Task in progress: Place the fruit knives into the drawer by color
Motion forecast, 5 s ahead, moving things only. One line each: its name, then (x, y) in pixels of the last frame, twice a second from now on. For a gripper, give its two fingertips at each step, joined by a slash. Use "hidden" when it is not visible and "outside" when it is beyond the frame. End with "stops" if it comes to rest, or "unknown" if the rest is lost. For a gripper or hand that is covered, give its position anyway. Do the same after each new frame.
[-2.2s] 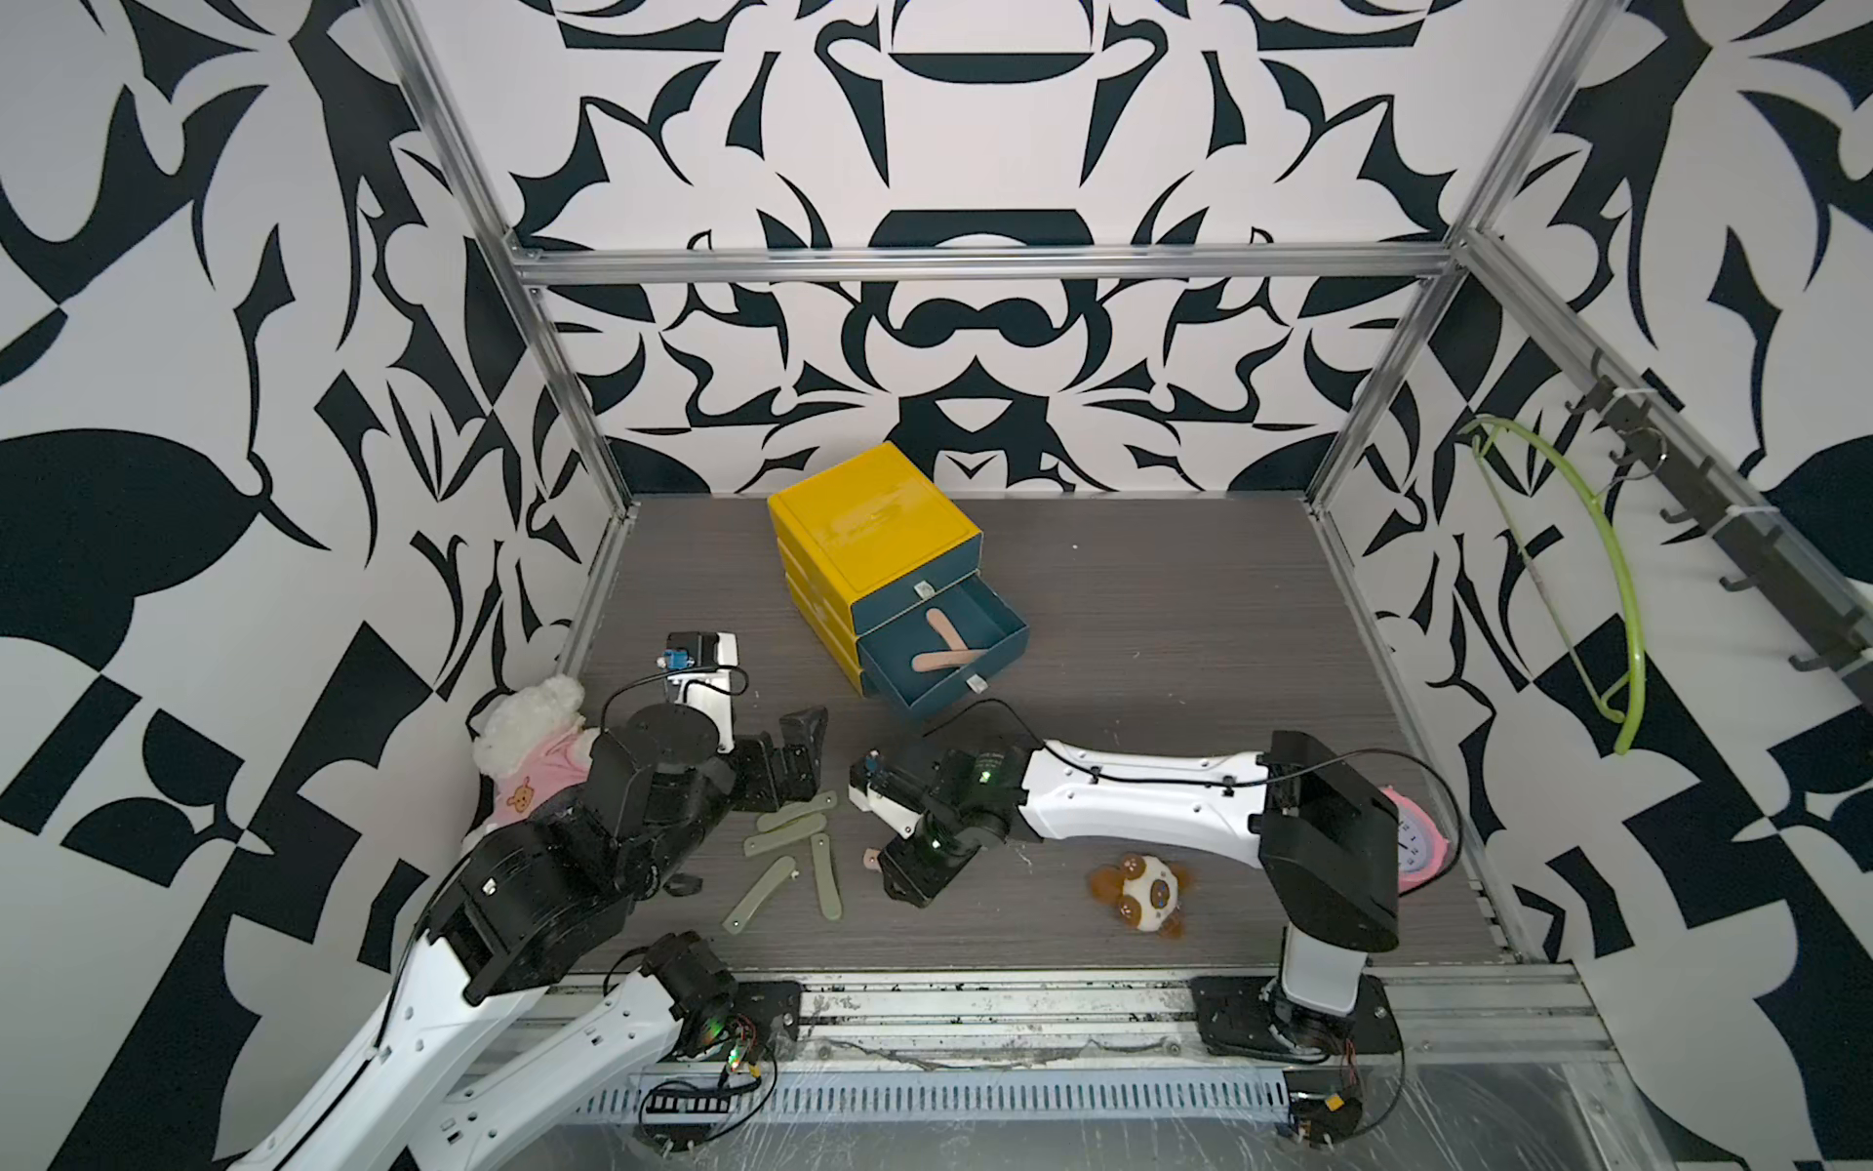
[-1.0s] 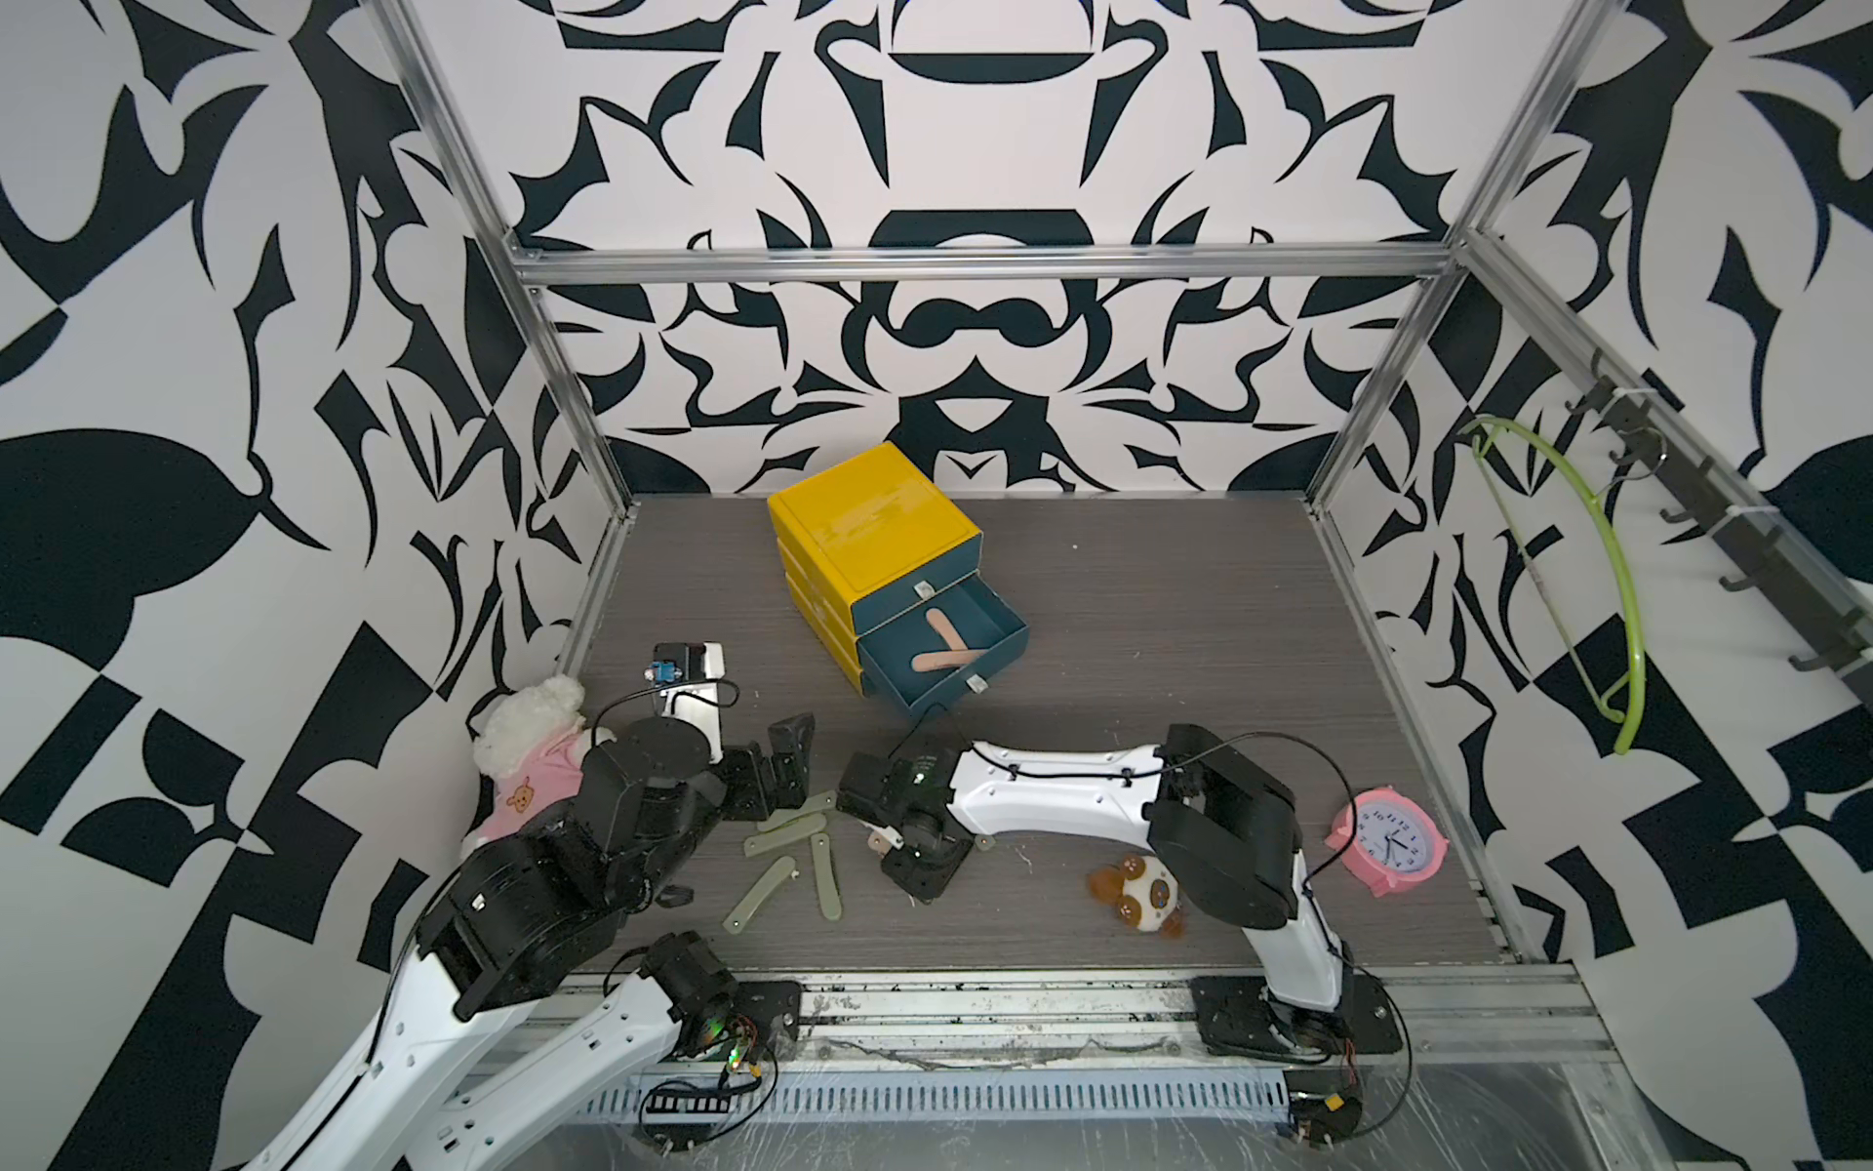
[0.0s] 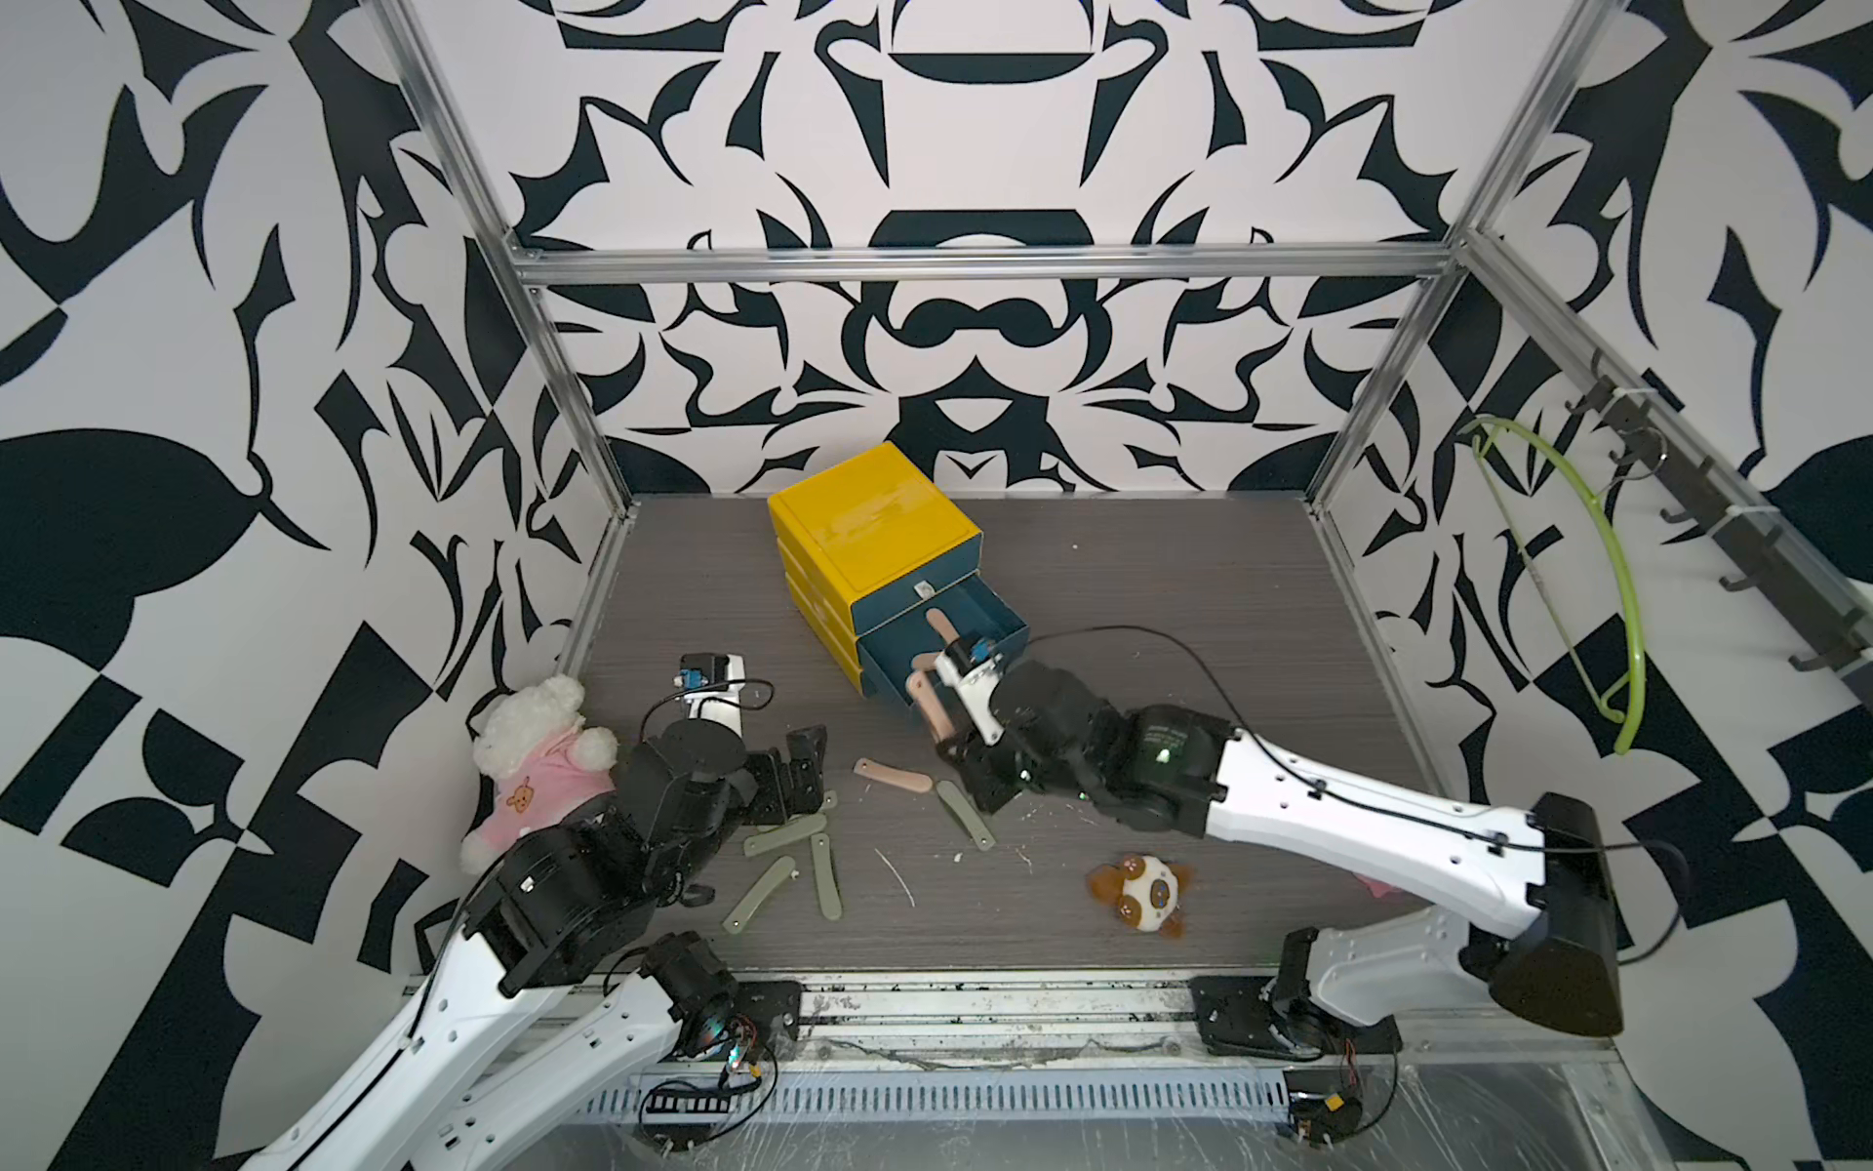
pink fruit knife: (931, 708) (966, 615) hidden hidden (966, 621) stops
robot's right gripper: (937, 740)/(950, 733) (958, 634)/(970, 637) (935, 626)/(957, 636) (938, 618)/(963, 621) (874, 805)/(900, 782) (857, 825)/(882, 800) (846, 790)/(875, 766) (831, 747)/(859, 731) (850, 770)/(877, 757) (894, 836)/(921, 823) (896, 806)/(924, 791)

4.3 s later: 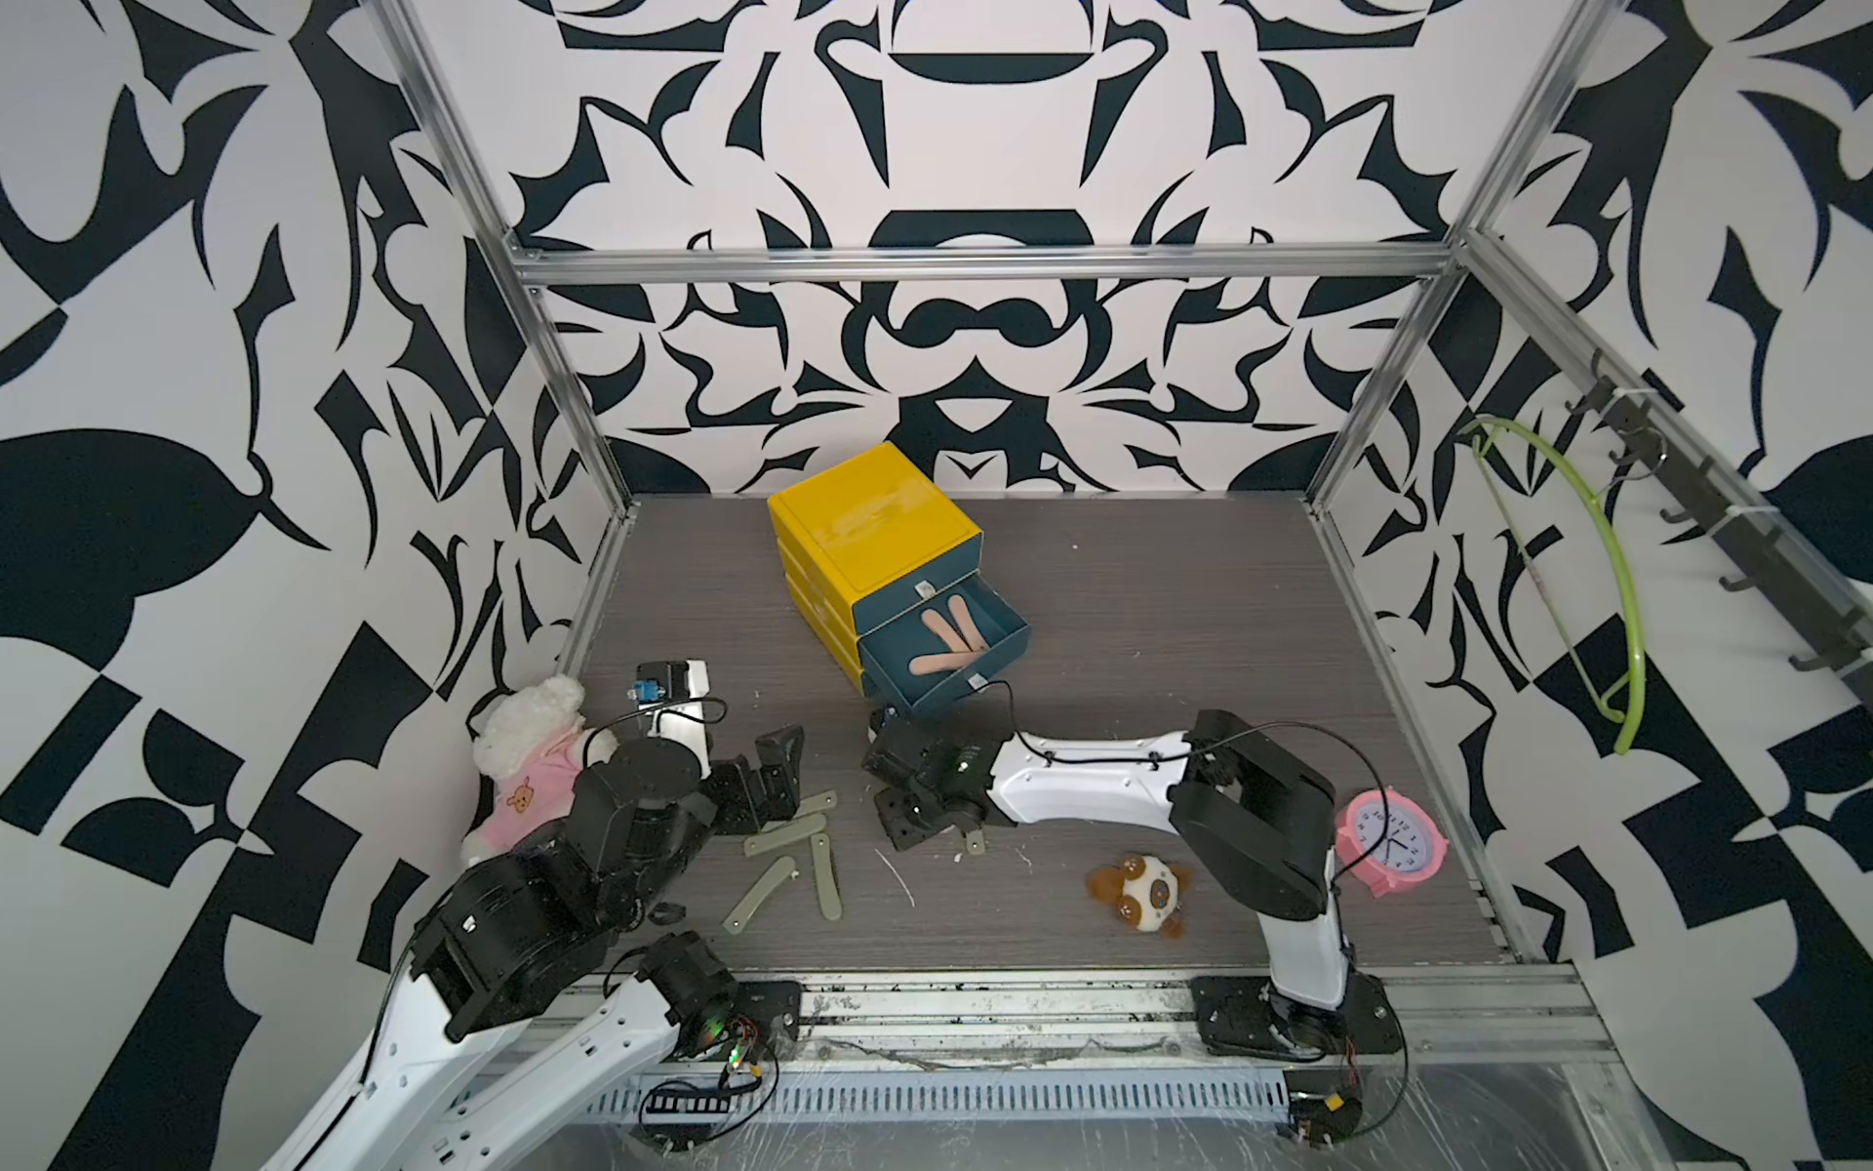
pink fruit knife: hidden hidden hidden hidden hidden hidden (939, 612) (936, 627) (931, 641) (928, 653) hidden
teal middle drawer: (942, 644) (942, 644) (942, 644) (942, 644) (942, 644) (942, 644) (942, 644) (942, 644) (942, 644) (936, 638) (907, 609)
robot's left gripper: (713, 737)/(802, 732) (717, 738)/(806, 733) (720, 739)/(808, 735) (721, 741)/(809, 737) (725, 741)/(813, 737) (730, 739)/(819, 735) (746, 640)/(835, 627) (780, 558)/(857, 538) (786, 562)/(863, 544) stops
robot's right gripper: (873, 816)/(900, 804) (897, 810)/(925, 796) (912, 809)/(938, 795) (912, 807)/(931, 796) (913, 811)/(924, 804) (909, 725)/(921, 719) (937, 632)/(950, 634) (930, 621)/(958, 629) (1004, 661)/(1030, 668) (958, 669)/(987, 674) (916, 630)/(942, 638)

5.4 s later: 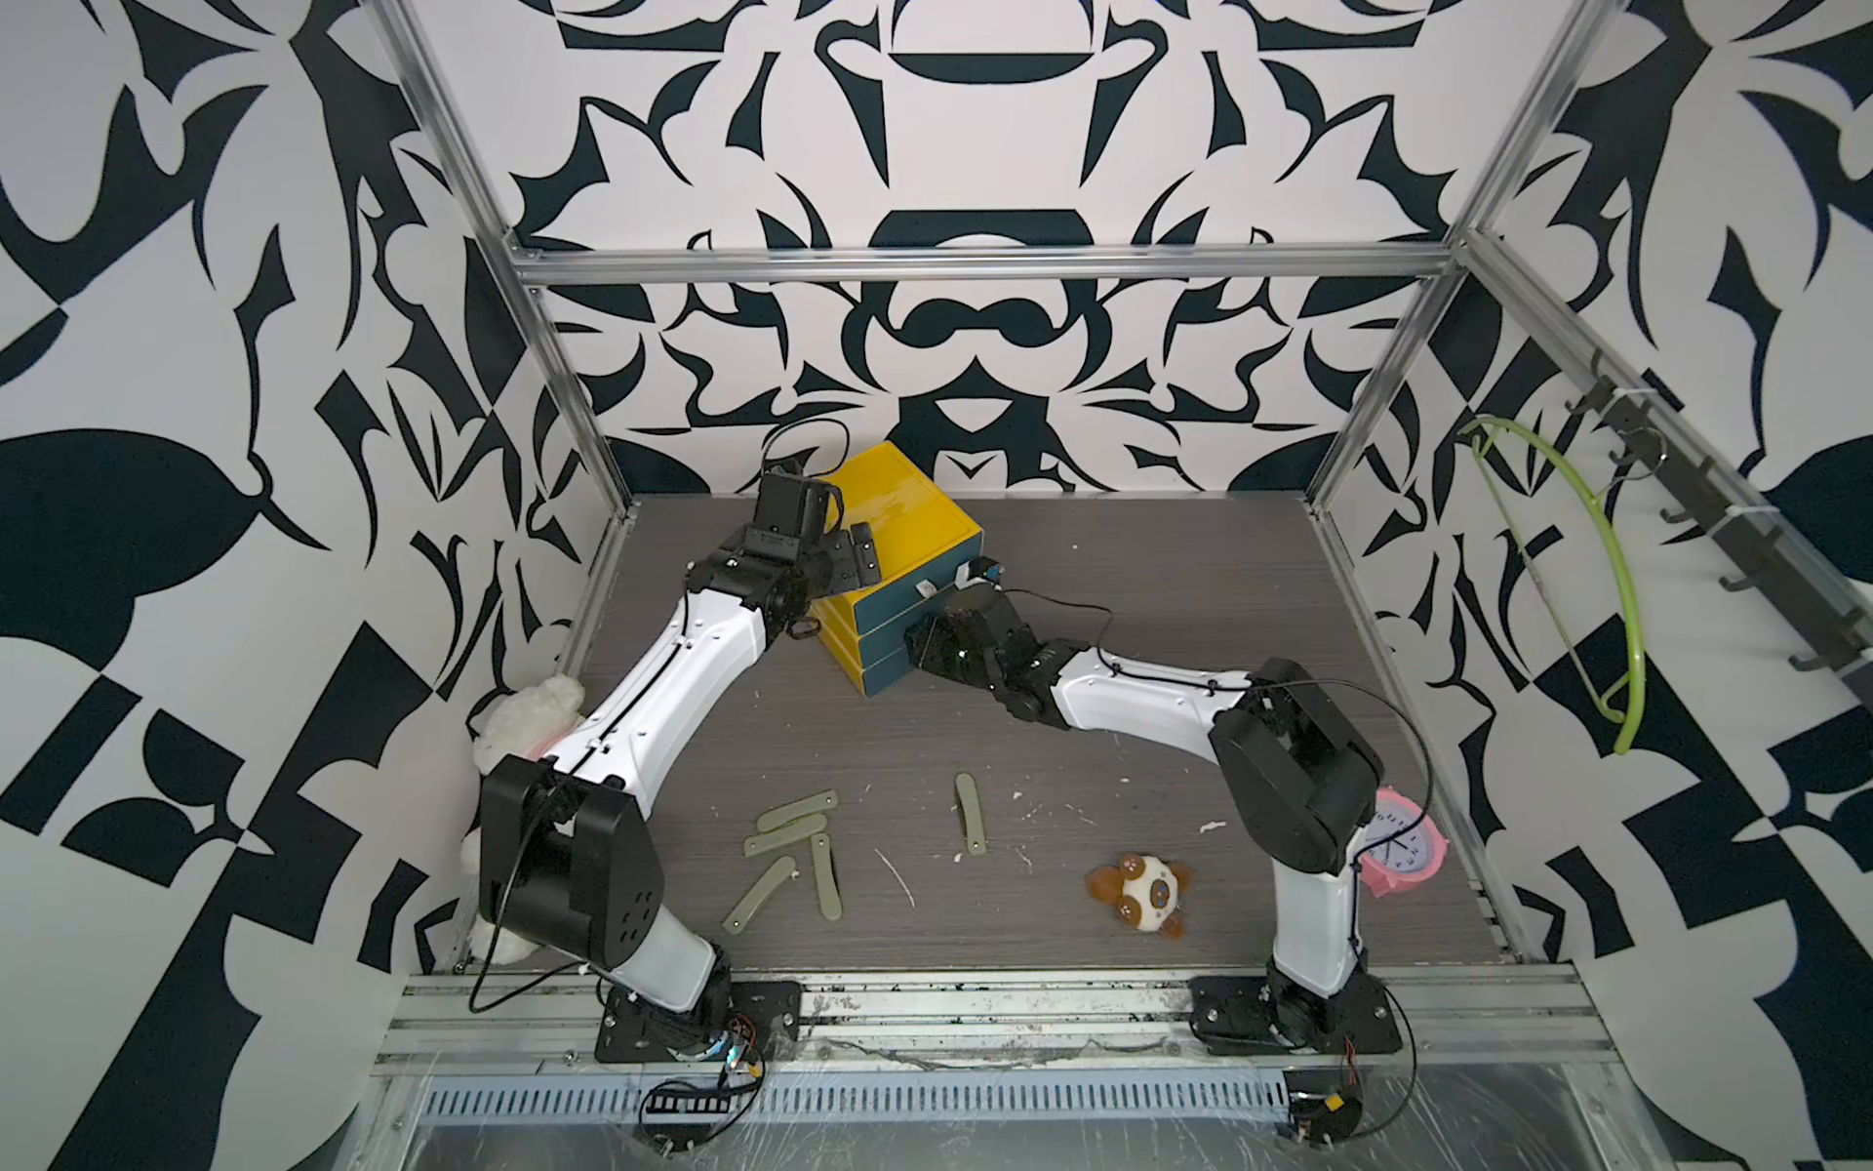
teal bottom drawer: (887, 621) (887, 621) (888, 623) (895, 632) (903, 642) (928, 667) stops
robot's left gripper: (796, 568)/(869, 551) (795, 568)/(869, 551) (796, 569)/(869, 551) (796, 569)/(869, 552) (798, 569)/(870, 552) (802, 566)/(874, 548) (803, 568)/(875, 549) (809, 607)/(888, 594) (778, 749)/(855, 734) (766, 763)/(842, 746) (773, 773)/(848, 755)
robot's right gripper: (906, 624)/(931, 635) (920, 644)/(941, 658) (921, 643)/(936, 657) (923, 646)/(927, 650) (934, 663)/(934, 663) (953, 697)/(953, 697) (932, 708)/(955, 713) (950, 746)/(978, 739) (980, 843)/(1009, 828) (948, 822)/(980, 808) (935, 795)/(967, 785)

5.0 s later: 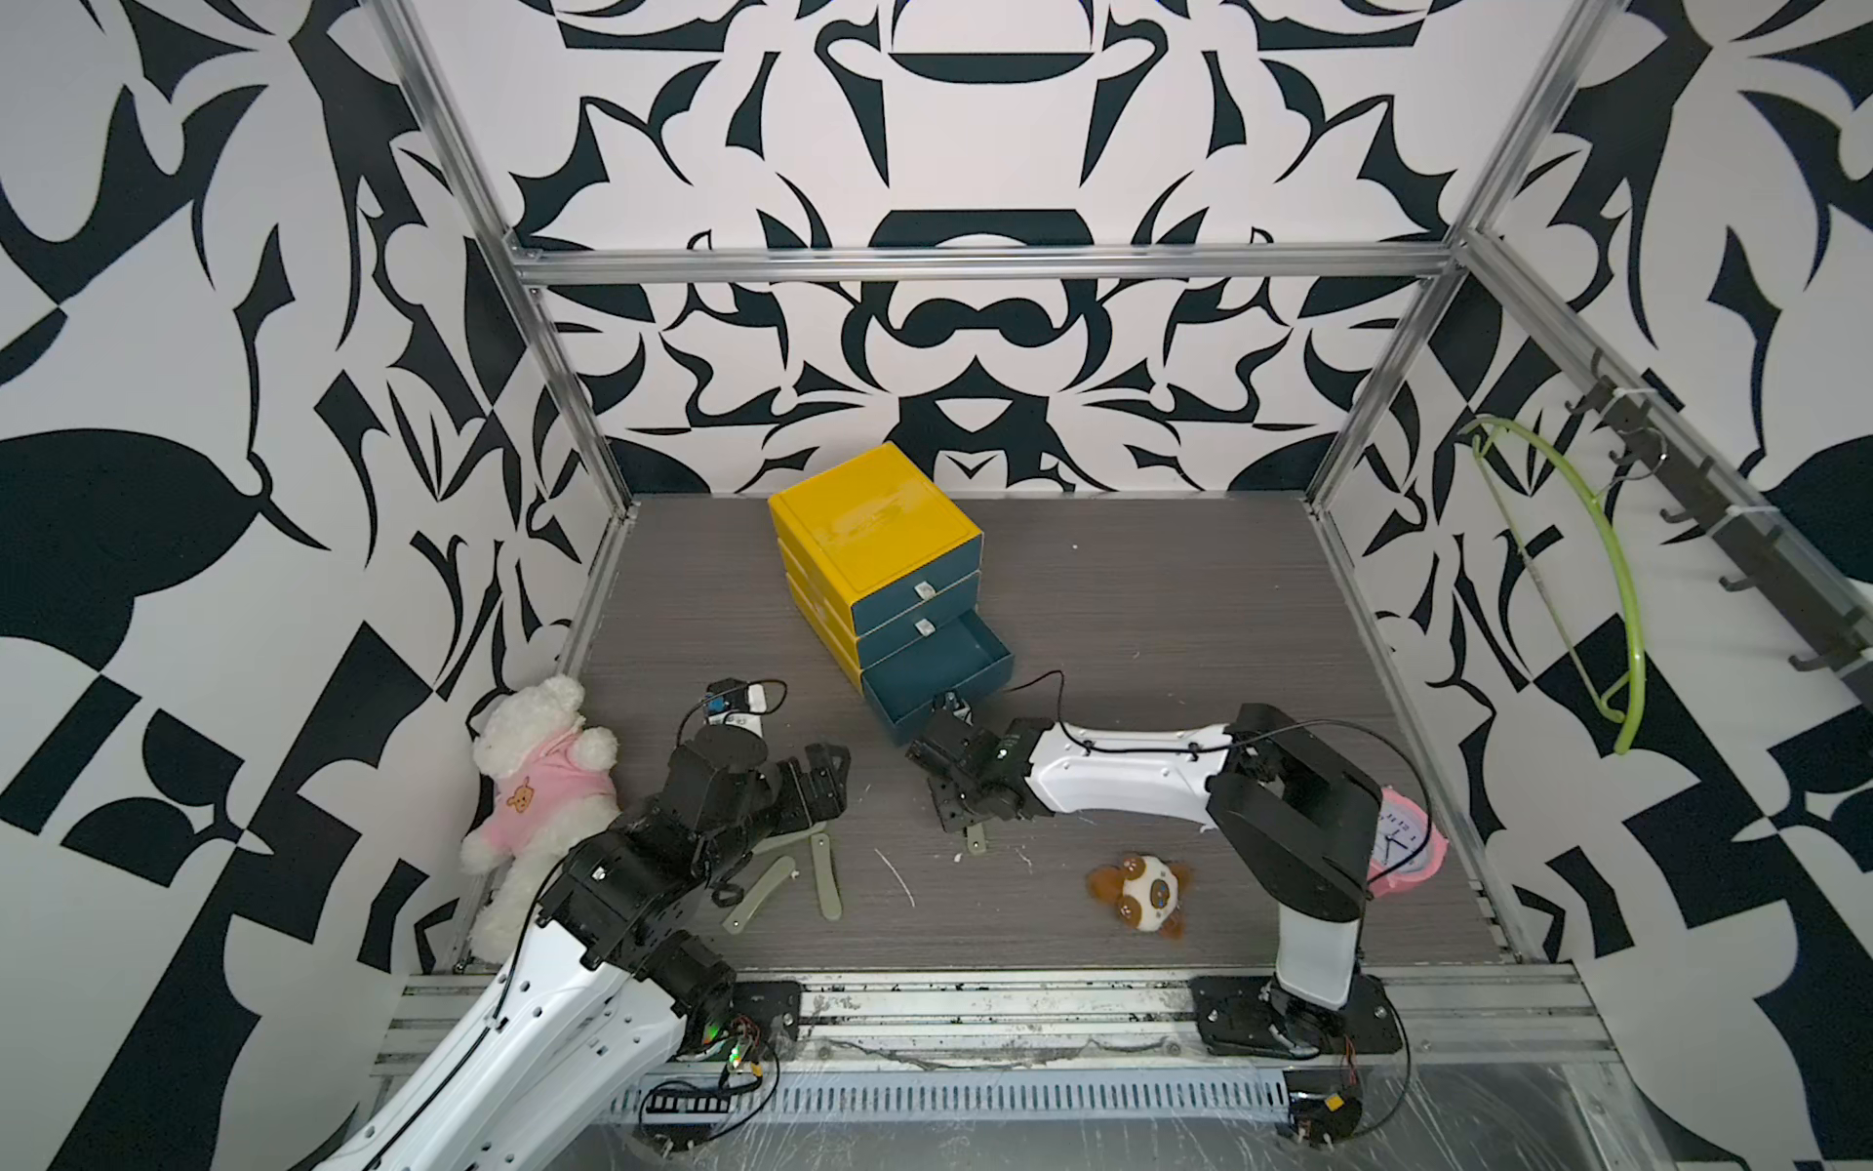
green fruit knife: (969, 814) (973, 818) (980, 800) (968, 718) (943, 680) stops
robot's left gripper: (773, 773)/(848, 755) (777, 776)/(850, 758) (779, 779)/(853, 760) (777, 779)/(850, 758) (776, 791)/(849, 767) (779, 797)/(851, 774) (804, 811)/(875, 796) (826, 865)/(884, 862) (814, 899)/(866, 893) (819, 899)/(856, 894) (826, 900)/(851, 897)
robot's right gripper: (935, 795)/(967, 785) (942, 784)/(955, 779) (951, 771)/(965, 767) (953, 658)/(967, 658) (950, 630)/(960, 638) (944, 620)/(962, 637) (951, 695)/(977, 698) (1010, 776)/(1035, 773) (1033, 778)/(1059, 776) stops

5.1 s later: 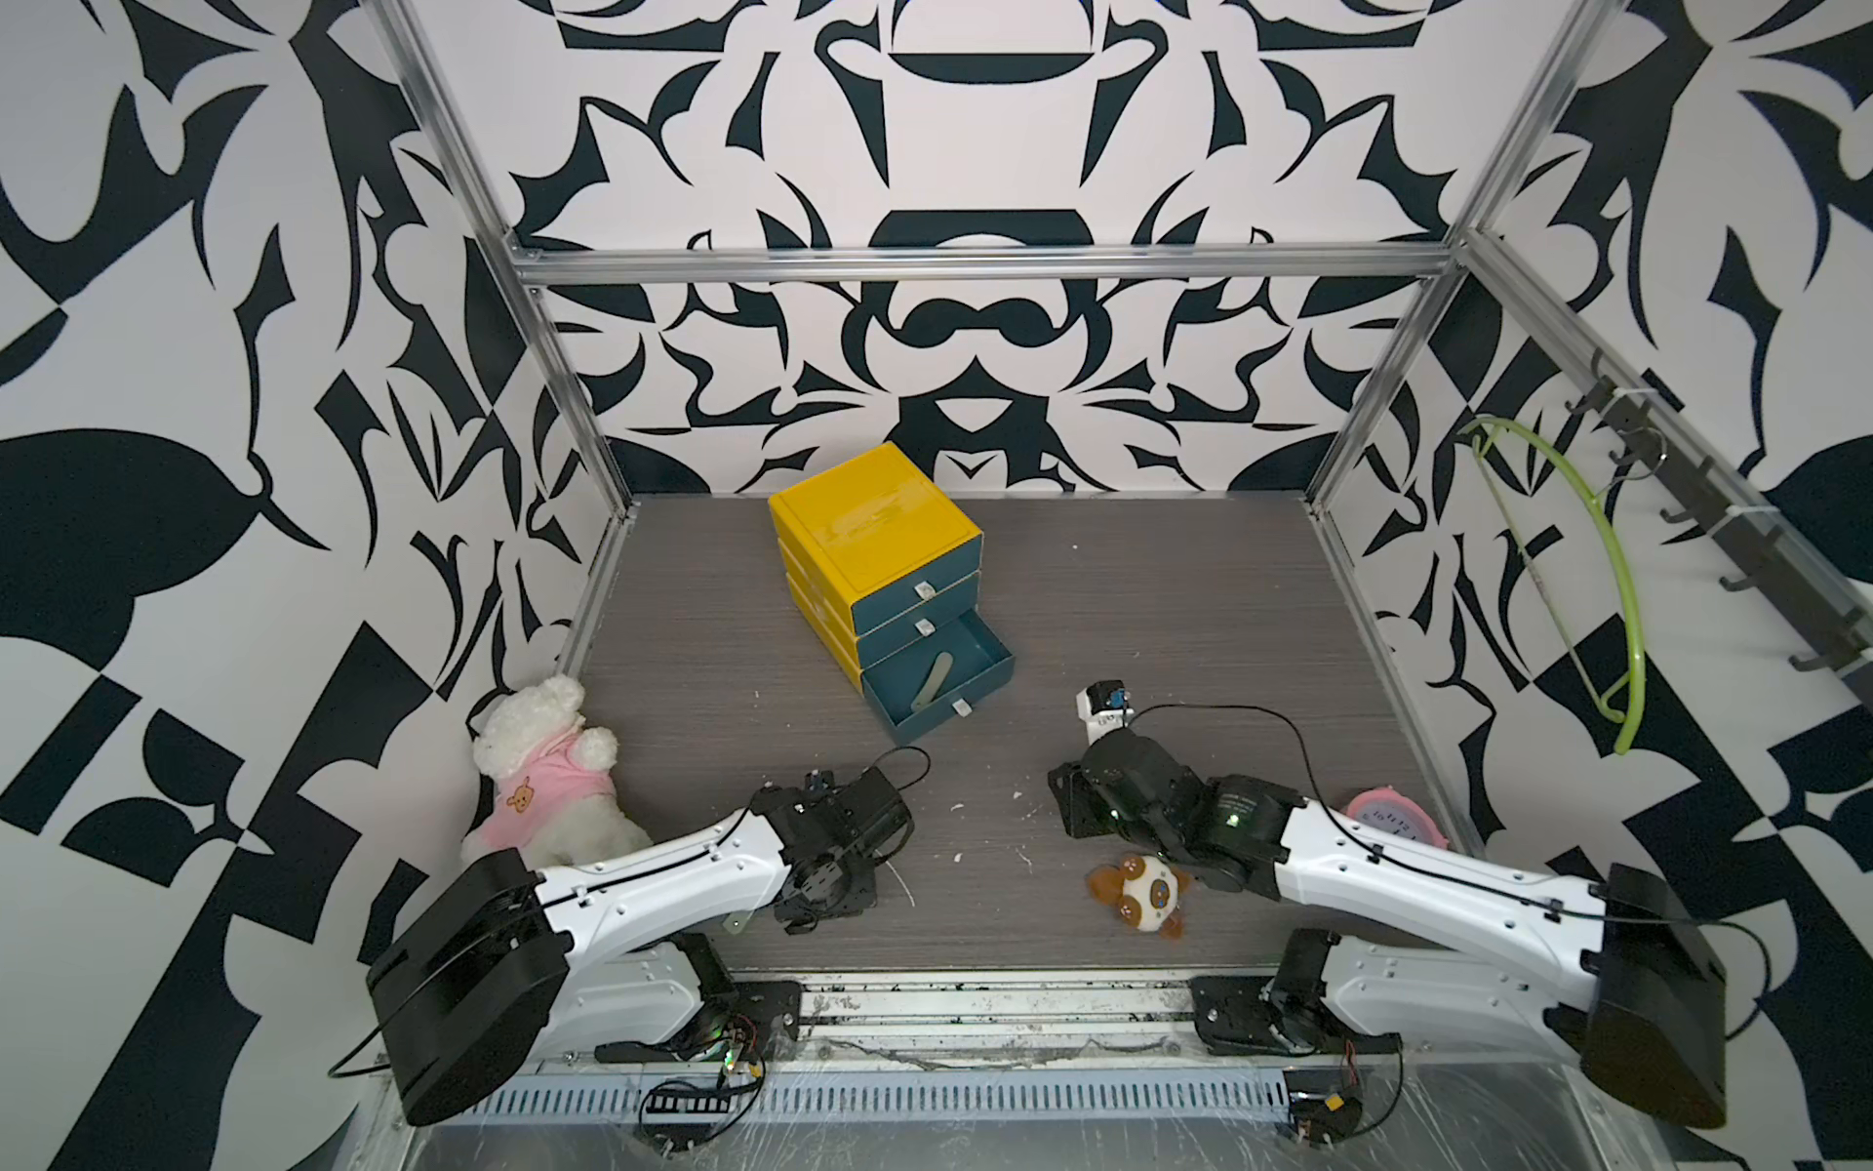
robot's left gripper: (828, 900)/(850, 897) (863, 840)/(883, 838) (930, 711)/(949, 717) (928, 663)/(944, 671) (918, 647)/(979, 666) (838, 776)/(908, 778) (770, 866)/(841, 839) (752, 888)/(819, 853) (800, 884)/(855, 859) (815, 876)/(883, 857) (740, 869)/(817, 828)
robot's right gripper: (1043, 777)/(1069, 776) (1043, 777)/(1069, 776) (1062, 767)/(1089, 767) (1092, 773)/(1119, 774) (1101, 771)/(1132, 773) (1100, 772)/(1130, 774) (1100, 769)/(1130, 771) (1116, 767)/(1146, 770) (1124, 771)/(1155, 773) stops

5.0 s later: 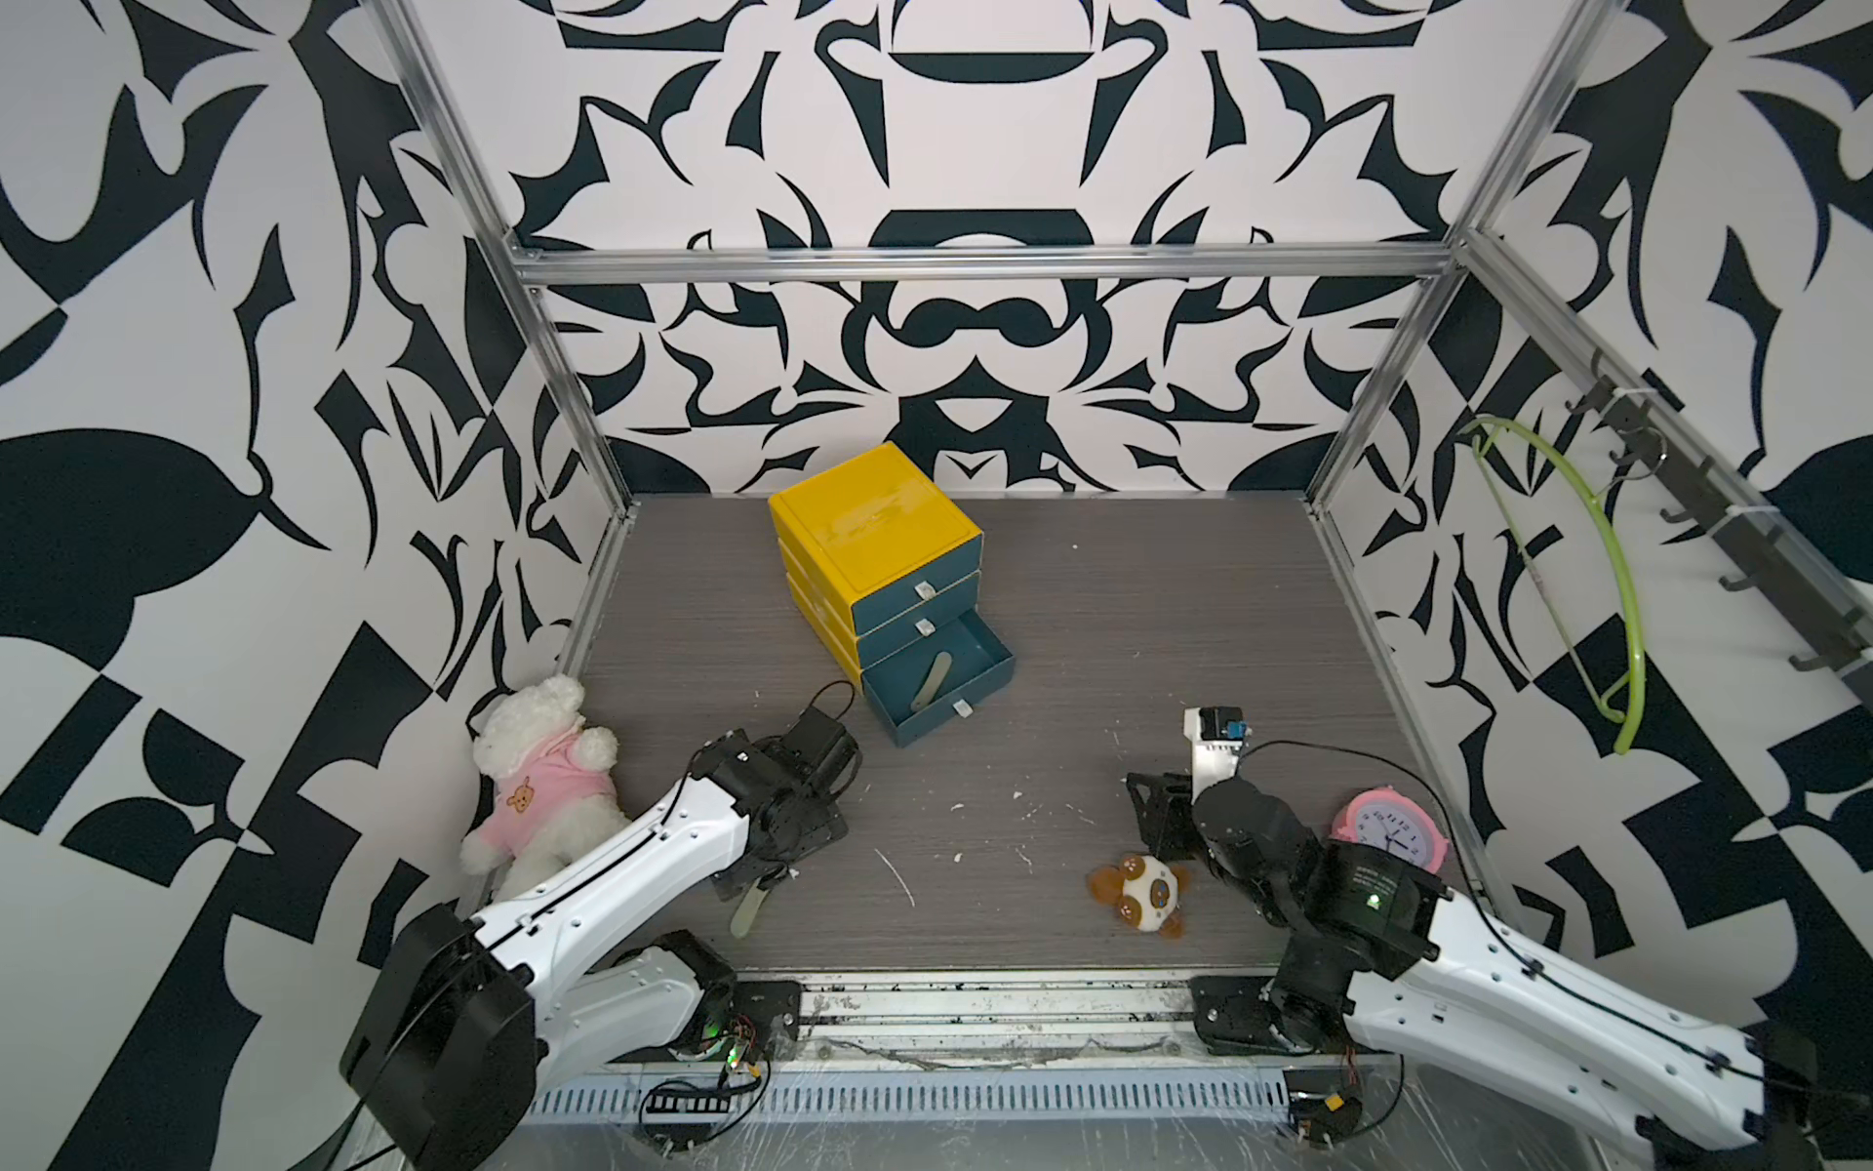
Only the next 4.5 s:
green fruit knife: (758, 896) (760, 896) (793, 902) (793, 902) (793, 902) (793, 902) hidden hidden (936, 881) hidden
robot's left gripper: (740, 869)/(818, 828) (747, 883)/(821, 843) (814, 883)/(878, 855) (804, 790)/(881, 751) (753, 693)/(839, 667) (703, 648)/(791, 624) (685, 641)/(774, 616) (690, 639)/(781, 615) (738, 655)/(827, 634) (782, 774)/(863, 753)
robot's right gripper: (1123, 780)/(1154, 782) (1144, 780)/(1174, 783) (1152, 783)/(1183, 785) (1048, 814)/(1075, 805) (846, 863)/(869, 844) (784, 898)/(806, 873) (775, 928)/(796, 897) (785, 912)/(793, 898) (889, 874)/(899, 862) (990, 828)/(1002, 822)

